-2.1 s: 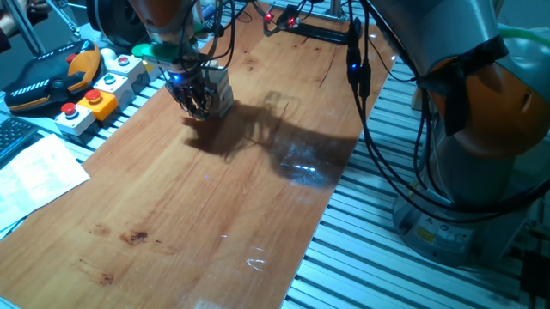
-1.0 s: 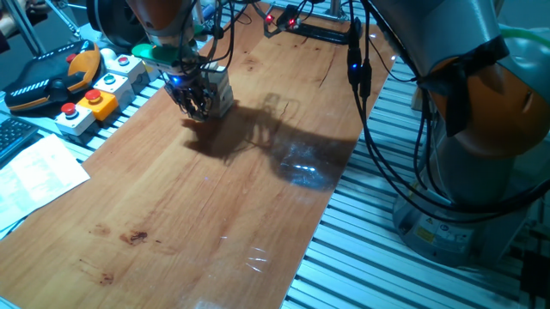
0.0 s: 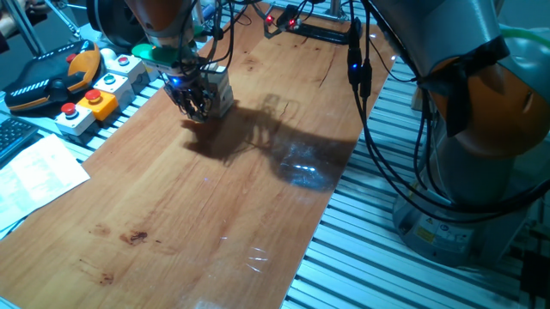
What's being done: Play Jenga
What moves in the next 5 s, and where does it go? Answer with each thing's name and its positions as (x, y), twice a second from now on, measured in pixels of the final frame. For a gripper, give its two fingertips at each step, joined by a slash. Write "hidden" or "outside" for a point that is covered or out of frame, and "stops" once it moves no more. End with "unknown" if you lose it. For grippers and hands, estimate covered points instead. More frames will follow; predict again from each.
wooden Jenga block: (202, 112) (202, 112) (201, 113) (201, 114) (200, 114) (200, 115) (199, 116) (199, 117) (198, 118) (197, 120) (196, 127)
gripper: (193, 117)/(201, 119) (193, 117)/(201, 119) (192, 117)/(200, 120) (192, 118)/(200, 120) (191, 118)/(199, 121) (191, 119)/(199, 121) (190, 119)/(199, 122) (190, 120)/(198, 122) (189, 120)/(197, 123) (188, 123)/(196, 125) (187, 129)/(196, 132)

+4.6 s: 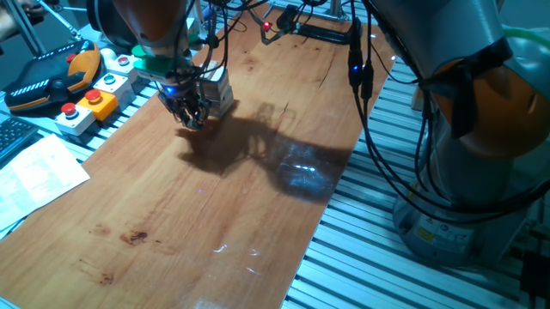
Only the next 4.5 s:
wooden Jenga block: (197, 121) (196, 129) (196, 133) stops
gripper: (188, 123)/(196, 126) (187, 130)/(196, 132) (188, 136)/(196, 138) (187, 139)/(197, 141) (185, 132)/(201, 136) (197, 112)/(206, 113) (205, 105)/(205, 105) (207, 99)/(207, 99) (211, 97)/(211, 97) (215, 94)/(215, 94)

